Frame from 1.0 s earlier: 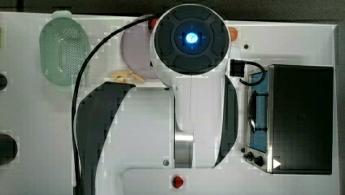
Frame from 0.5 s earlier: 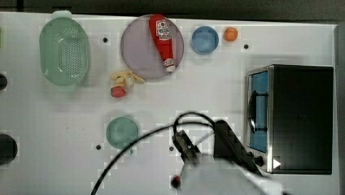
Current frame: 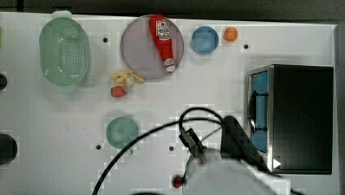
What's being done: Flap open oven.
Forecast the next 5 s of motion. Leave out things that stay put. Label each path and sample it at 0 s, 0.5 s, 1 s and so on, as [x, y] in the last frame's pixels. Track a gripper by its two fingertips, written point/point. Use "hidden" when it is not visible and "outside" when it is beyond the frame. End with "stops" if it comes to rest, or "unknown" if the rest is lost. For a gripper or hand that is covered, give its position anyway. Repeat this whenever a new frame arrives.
blue oven door: [258, 112] [258, 112] [258, 112] [258, 112] [258, 112] [258, 112] [256, 112] [246, 111] [239, 111] [233, 110] [229, 110]
gripper: [206, 162]/[196, 145] [218, 137]/[210, 128] [256, 128]/[247, 123] [274, 113]/[264, 111] [271, 115]/[263, 114] [265, 117]/[256, 116] [261, 116]/[253, 115] [243, 111]/[235, 111] [219, 111]/[212, 112] [209, 115]/[203, 115] [198, 106]/[191, 102]

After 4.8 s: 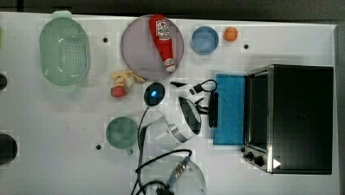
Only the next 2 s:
gripper: [204, 111]/[197, 110] [194, 89]/[186, 81] [206, 110]/[197, 98] [209, 110]/[200, 99] [206, 110]/[198, 100]

